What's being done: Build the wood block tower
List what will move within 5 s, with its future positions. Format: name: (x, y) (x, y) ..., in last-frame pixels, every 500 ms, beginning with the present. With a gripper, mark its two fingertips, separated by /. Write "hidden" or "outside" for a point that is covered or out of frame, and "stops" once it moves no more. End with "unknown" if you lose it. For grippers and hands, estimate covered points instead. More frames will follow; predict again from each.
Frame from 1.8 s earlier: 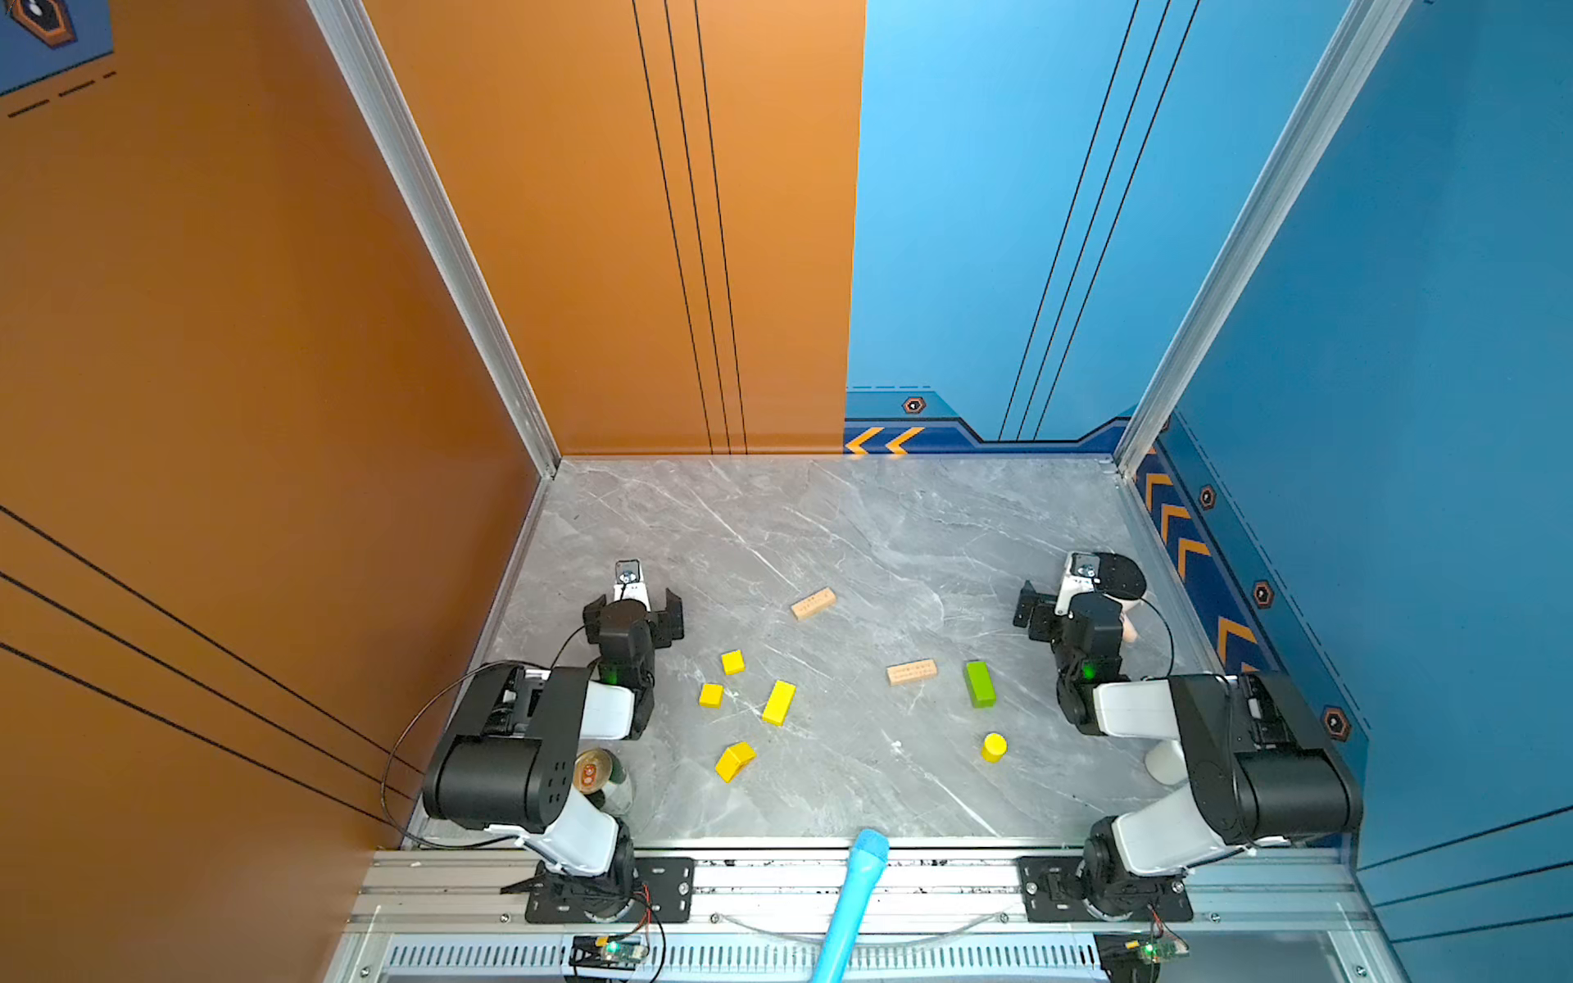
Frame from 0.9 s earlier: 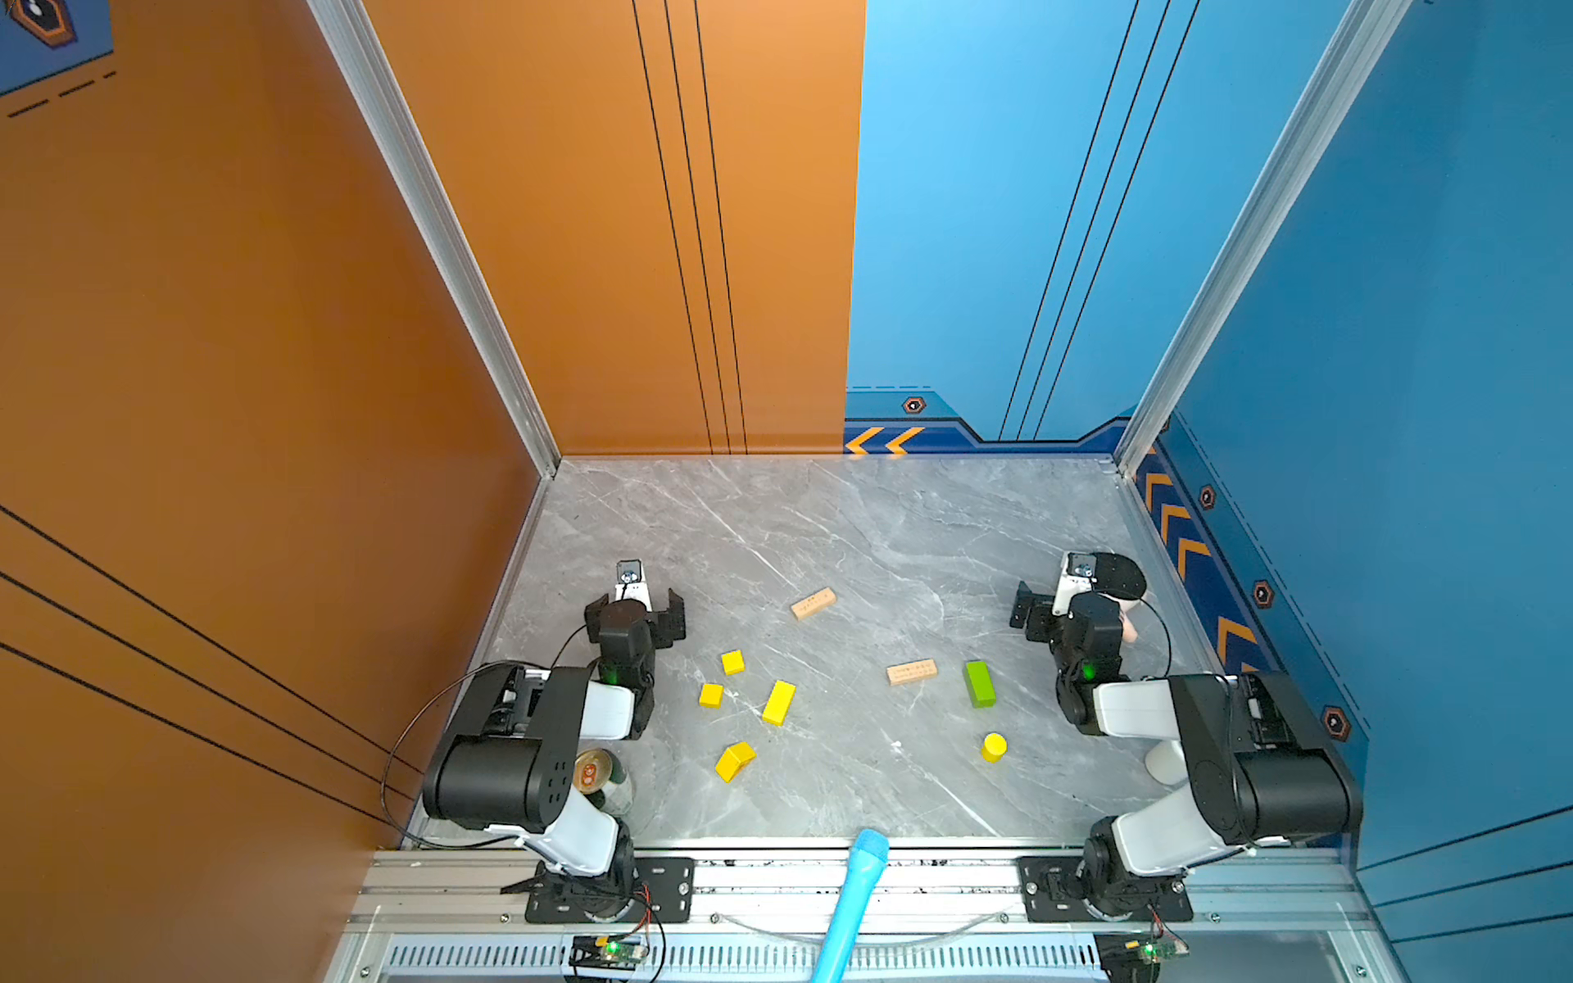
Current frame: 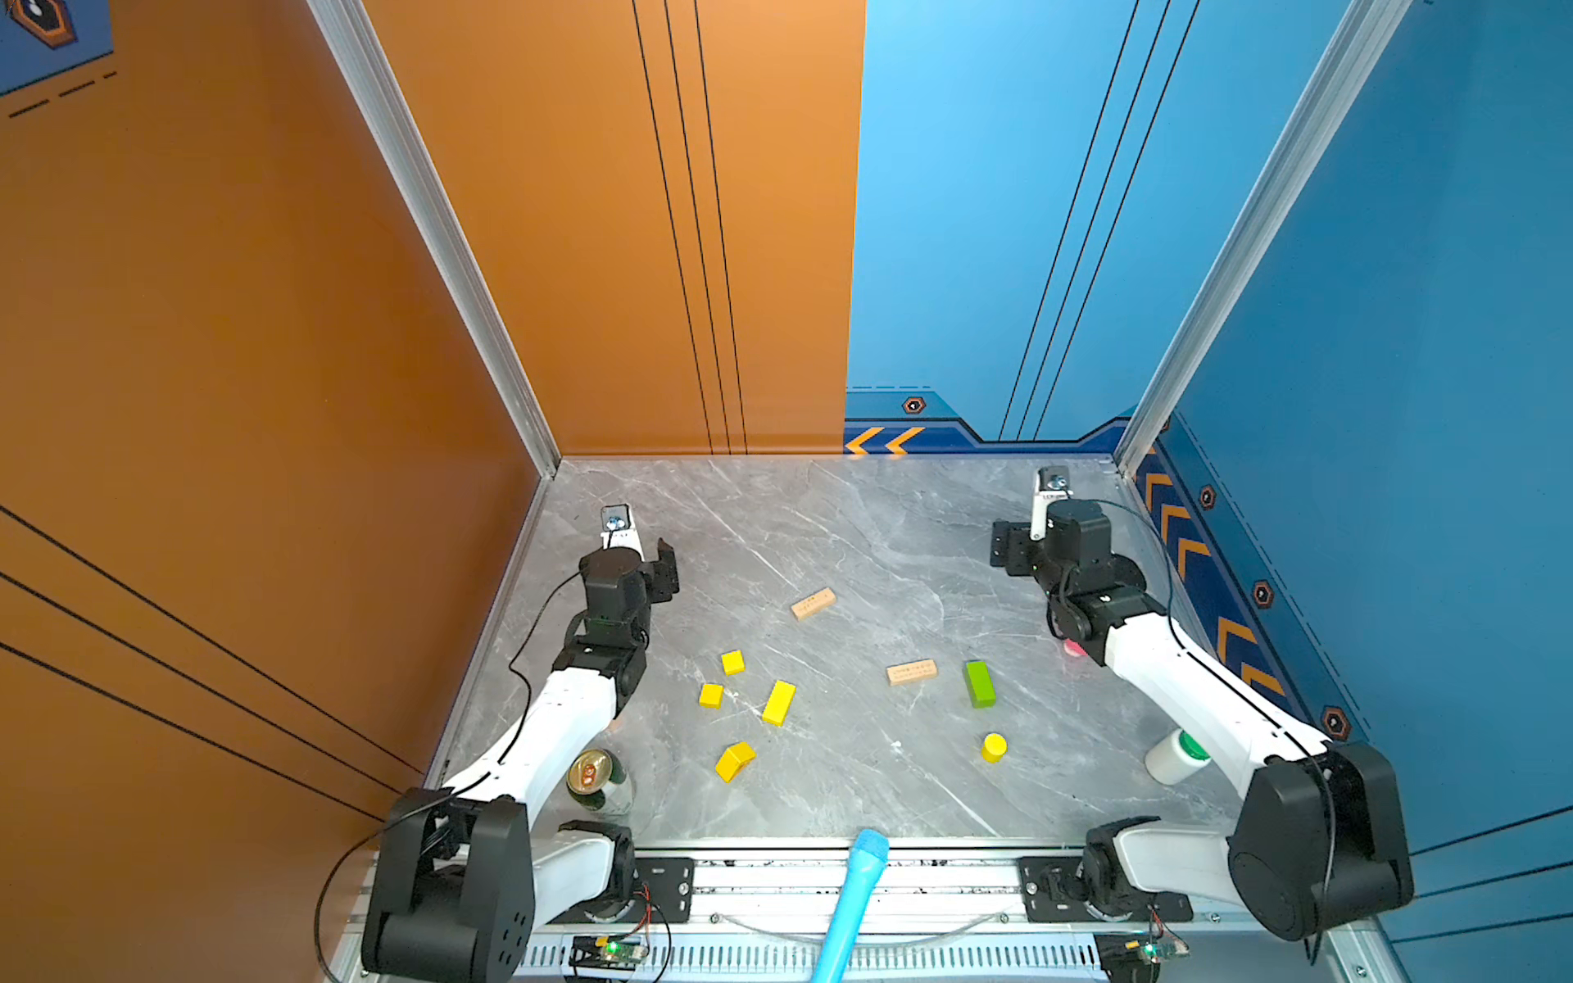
plain wooden rectangular block: (814, 602) (814, 602) (814, 602) (814, 602) (817, 601) (824, 600) (838, 598) (848, 597) stops
robot's left gripper: (611, 550)/(662, 544) (732, 575)/(750, 573) (775, 624)/(794, 618) (791, 622)/(807, 616) (796, 620)/(807, 616) (804, 609)/(812, 606) (825, 602)/(832, 599) (829, 606)/(840, 602) (831, 603)/(843, 599) (828, 605)/(844, 600) (811, 582)/(836, 576)
robot's right gripper: (998, 524)/(1059, 523) (874, 563)/(910, 553) (830, 581)/(860, 578) (816, 579)/(842, 580) (817, 588)/(836, 591) (828, 590)/(841, 592) (855, 594)/(866, 597) (859, 593)/(871, 597) (862, 596)/(874, 599) (861, 594)/(884, 600) (878, 587)/(911, 589)

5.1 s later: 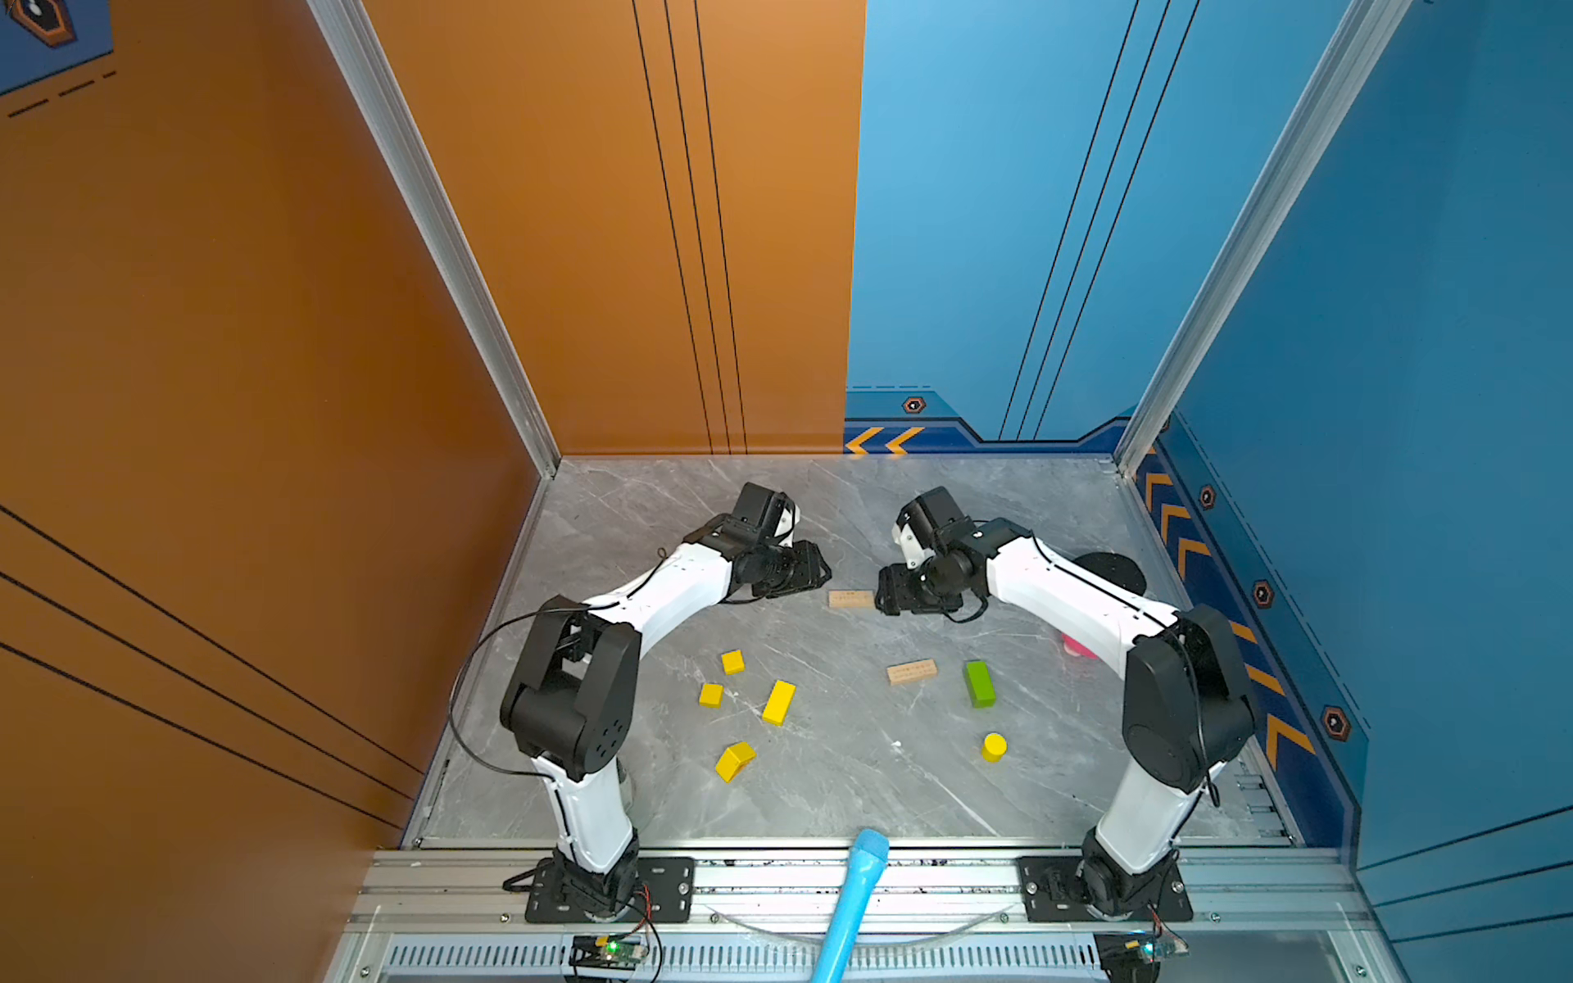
robot's left gripper: (805, 581)/(831, 575) (784, 597)/(814, 592) (785, 599)/(815, 595) (786, 602)/(815, 598) (786, 604)/(815, 600) (786, 604)/(815, 600) (786, 605)/(815, 602) (769, 609)/(798, 606) (752, 609)/(783, 607) stops
robot's right gripper: (878, 604)/(914, 603) (895, 671)/(944, 662) (884, 671)/(934, 664) (883, 674)/(933, 667) (888, 675)/(937, 669) (889, 679)/(934, 674) (868, 673)/(912, 667) (841, 644)/(884, 640) (831, 625)/(873, 626) stops

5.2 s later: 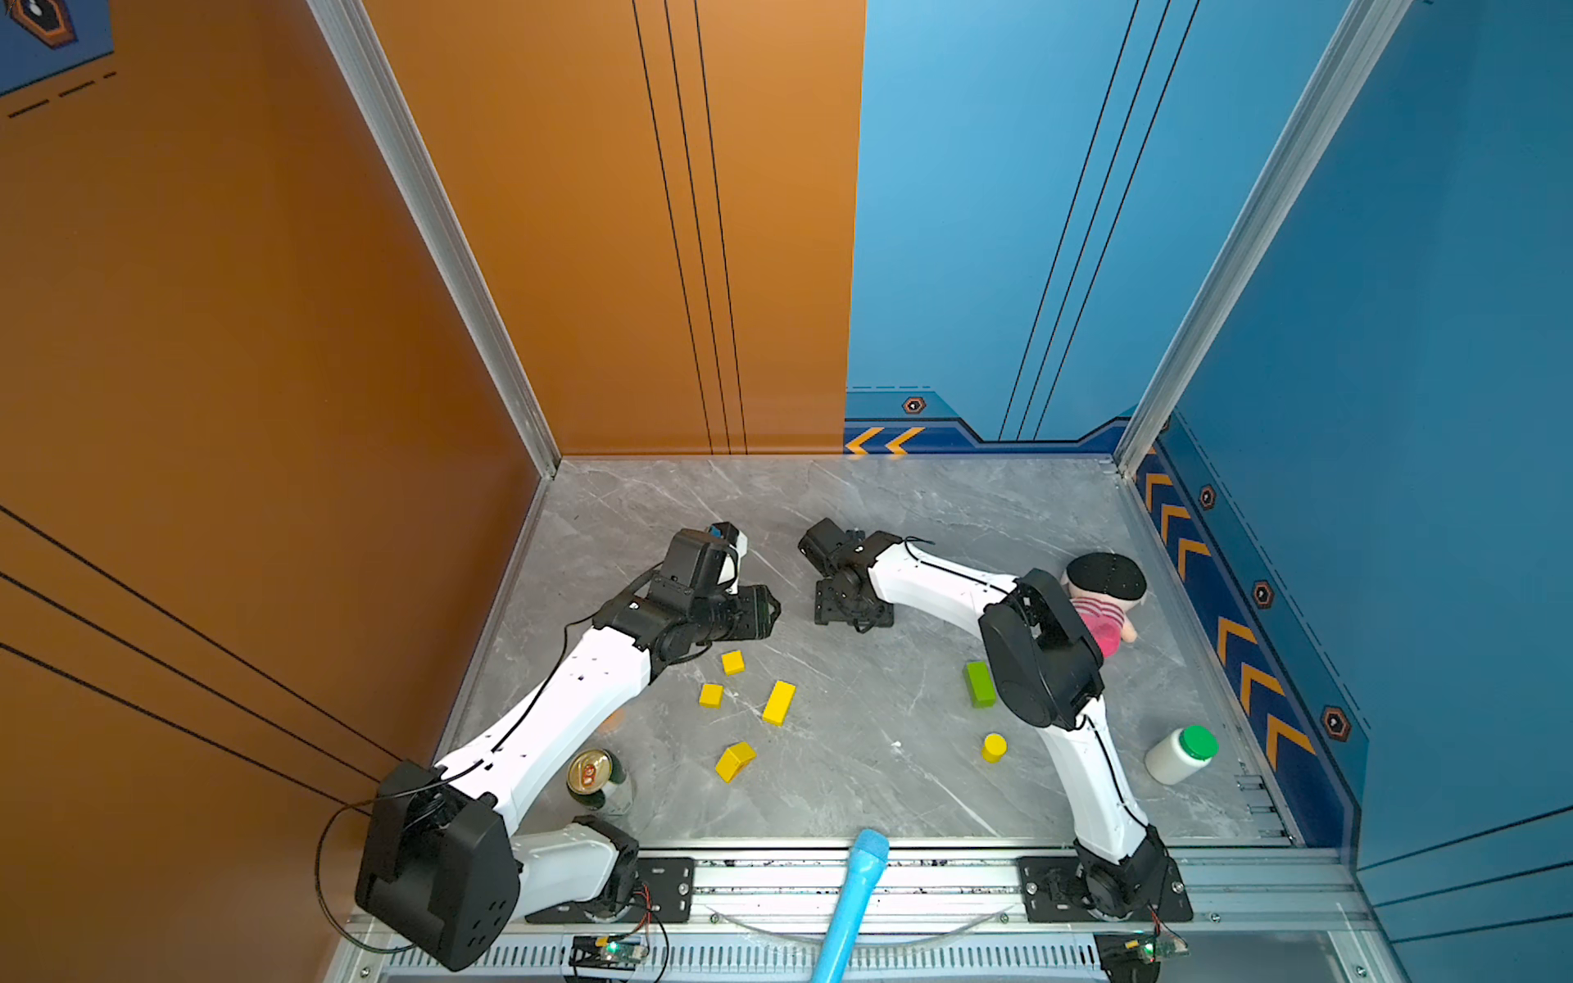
robot's left gripper: (747, 611)/(778, 609) (745, 610)/(777, 608) (745, 610)/(777, 608) (744, 612)/(776, 610) (744, 613)/(776, 611) (744, 613)/(776, 611) (744, 613)/(775, 611) (744, 613)/(775, 611) (744, 613)/(775, 611) (780, 631)/(787, 630) (804, 660)/(814, 657)

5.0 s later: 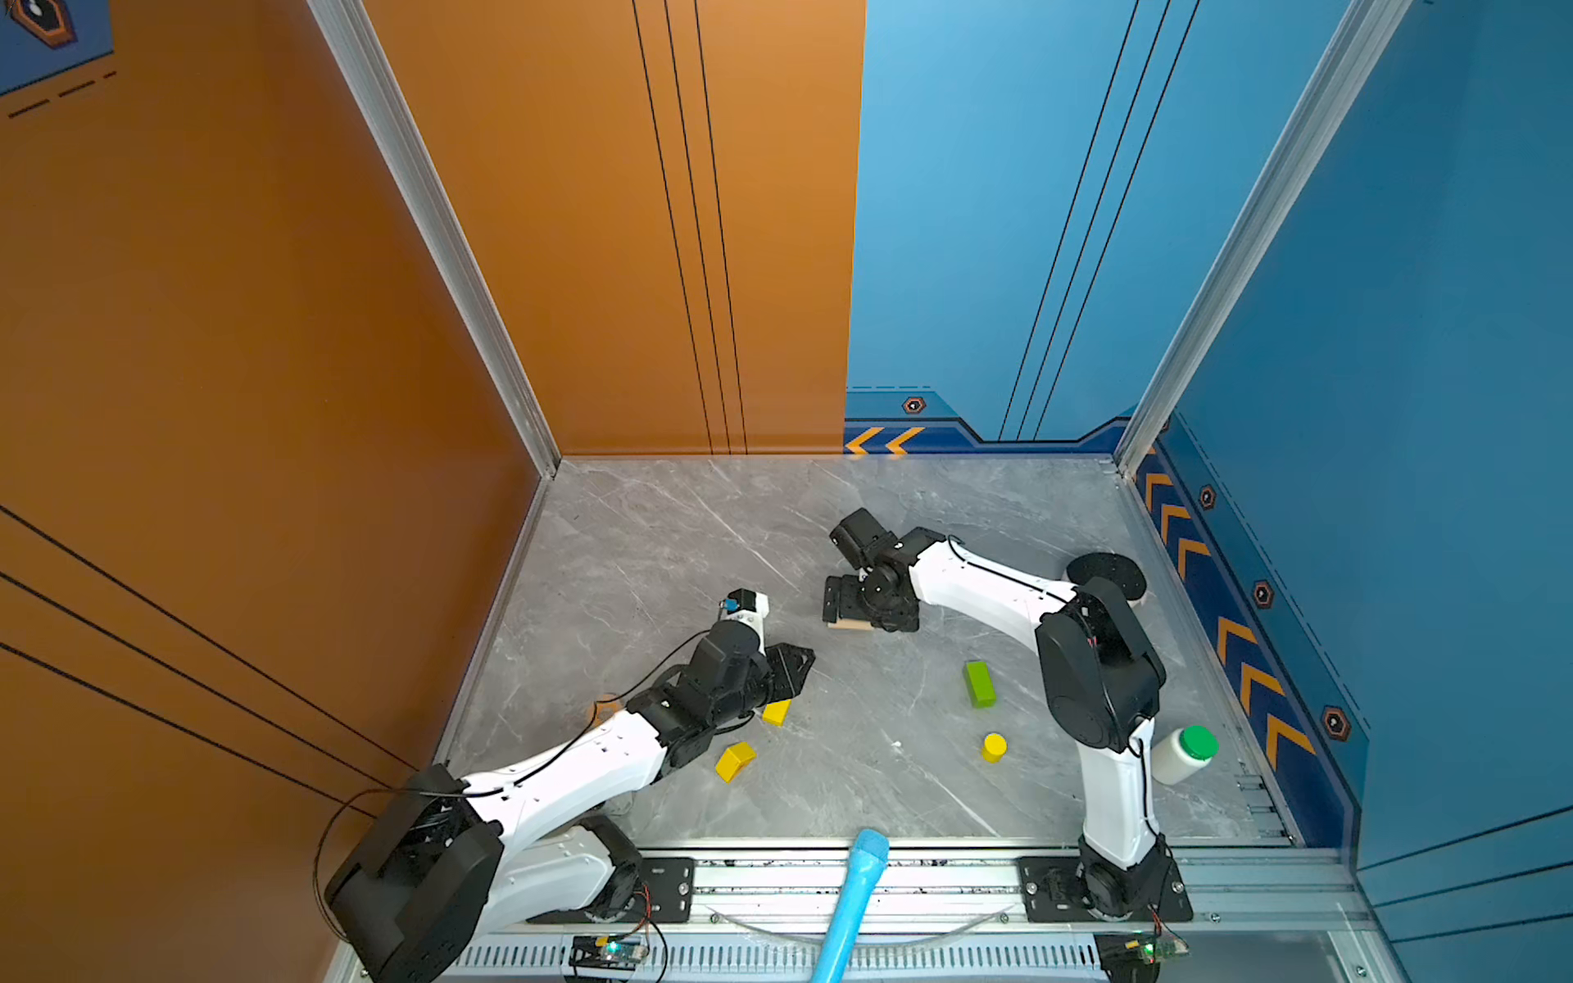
robot's left gripper: (803, 659)/(813, 656) (802, 640)/(812, 637) (790, 595)/(794, 593) (800, 601)/(805, 599) (800, 605)/(805, 604) (801, 604)/(805, 603) (800, 607)/(804, 606) (800, 607)/(804, 606) (803, 608)/(803, 608) (809, 622)/(809, 622) (818, 615)/(818, 615)
robot's right gripper: (832, 614)/(889, 621) (836, 603)/(890, 614) (865, 634)/(866, 634) (858, 639)/(858, 639) (858, 628)/(858, 628) (851, 630)/(852, 630) (847, 624)/(848, 625) (851, 621)/(851, 621) (849, 619)/(850, 619) (858, 621)/(859, 622) (896, 587)/(897, 587)

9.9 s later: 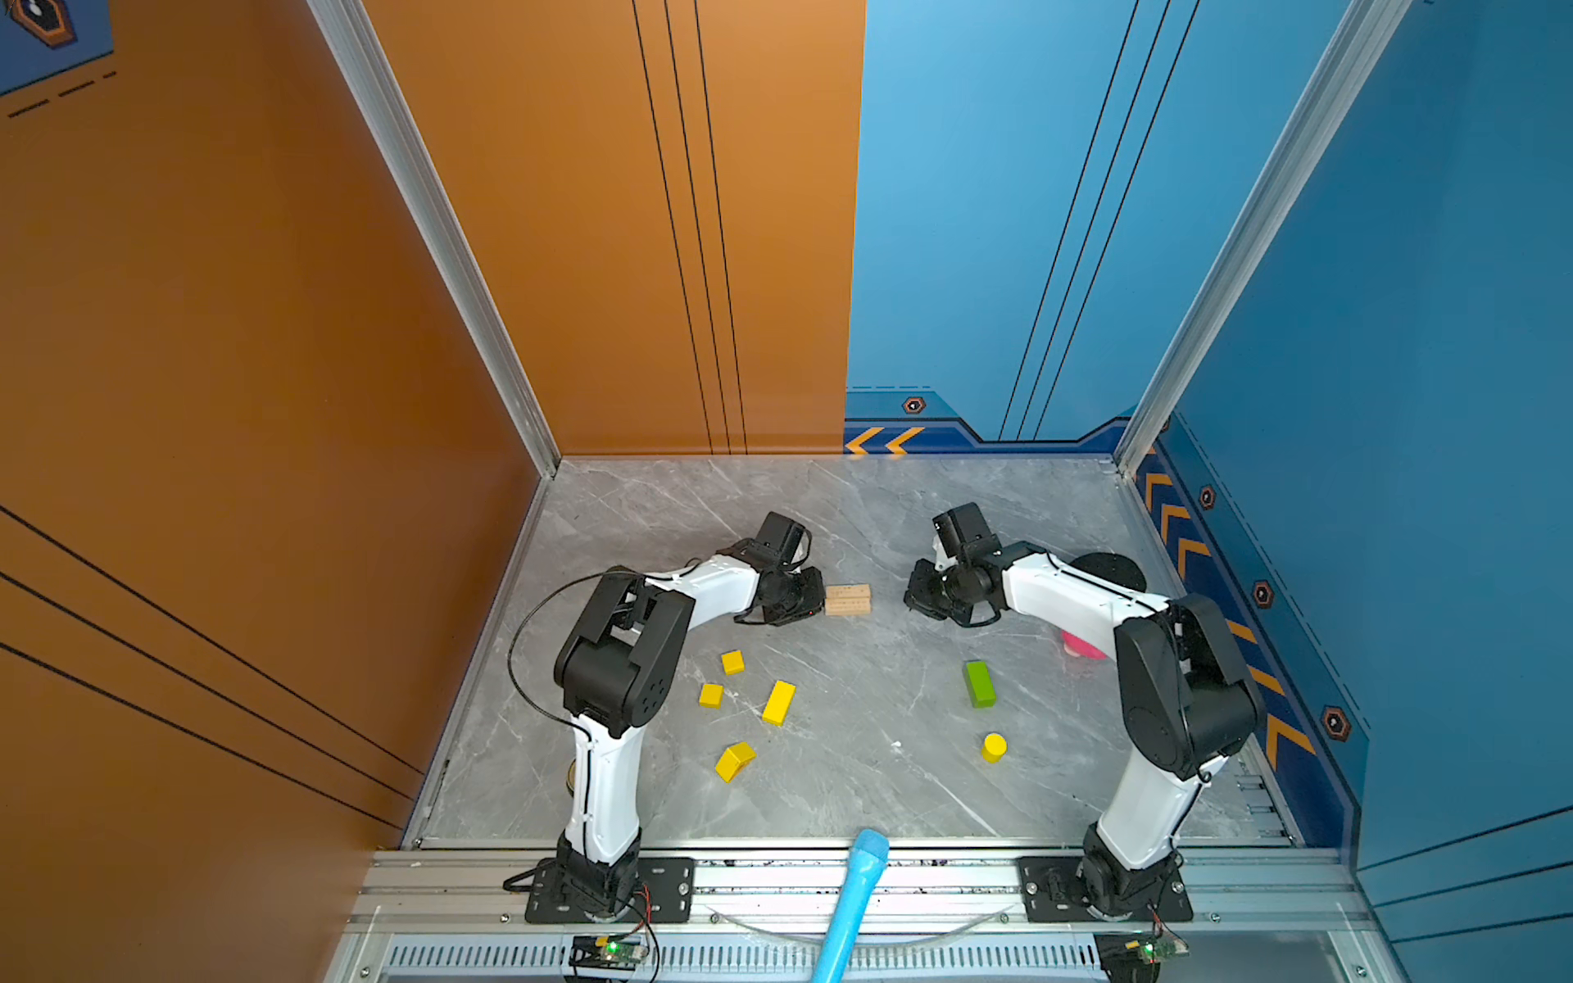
robot's right gripper: (909, 603)/(910, 603) (908, 603)/(908, 603) (908, 603)/(908, 603) (908, 603)/(908, 603) (908, 603)/(908, 603) (908, 603)/(908, 603) (905, 605)/(906, 605) (853, 636)/(853, 636) (839, 630)/(840, 631) stops

